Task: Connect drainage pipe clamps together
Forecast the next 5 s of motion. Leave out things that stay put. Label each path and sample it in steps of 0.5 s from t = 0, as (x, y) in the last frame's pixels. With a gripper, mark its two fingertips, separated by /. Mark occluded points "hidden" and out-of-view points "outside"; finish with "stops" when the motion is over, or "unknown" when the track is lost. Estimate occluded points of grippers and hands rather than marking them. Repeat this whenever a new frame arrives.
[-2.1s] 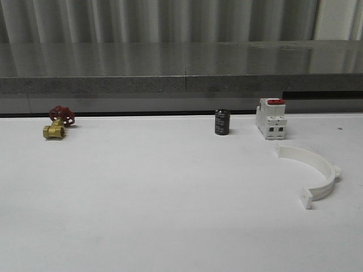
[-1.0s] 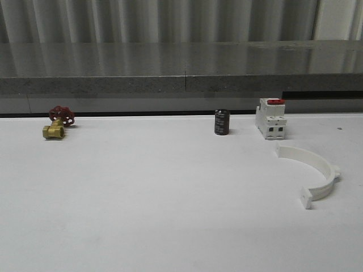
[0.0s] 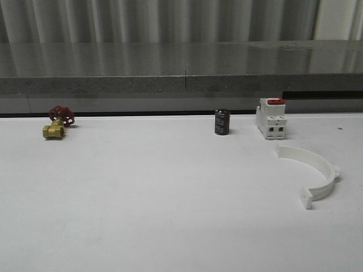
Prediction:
white half-ring pipe clamp: hidden hidden hidden hidden hidden (1, 100) (30, 105) (115, 137) (128, 161) (127, 170) (126, 173)
robot's left gripper: outside outside outside outside outside outside (9, 109)/(20, 108) (95, 138)/(105, 137) (105, 166)/(115, 166) (103, 172)/(113, 172) (85, 176)/(129, 176)

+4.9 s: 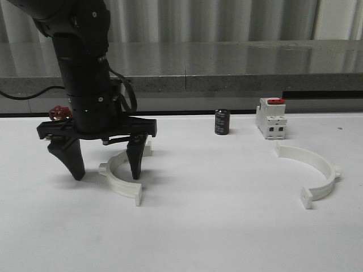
robot's left gripper: (87, 177)/(128, 178) (53, 66)/(100, 68) outside outside outside outside stops
robot's right gripper: outside outside outside outside outside outside outside outside (339, 134)/outside (312, 165)/(351, 168) (318, 173)/(349, 178)

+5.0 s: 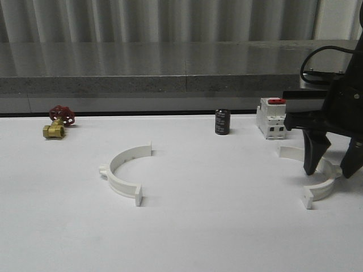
white half-ring pipe clamp: (309, 175) (302, 176) (292, 163) (216, 143) (178, 168) (168, 169) (165, 171) (163, 173) stops
robot's right gripper: (317, 173)/(350, 178) (324, 176)/(340, 178) (309, 163)/(323, 166) (226, 142)/(239, 144) (189, 163)/(201, 165) (182, 166)/(194, 168) (168, 167)/(196, 172) (158, 149)/(195, 153) (184, 57)/(221, 60) (294, 4)/(339, 0) outside

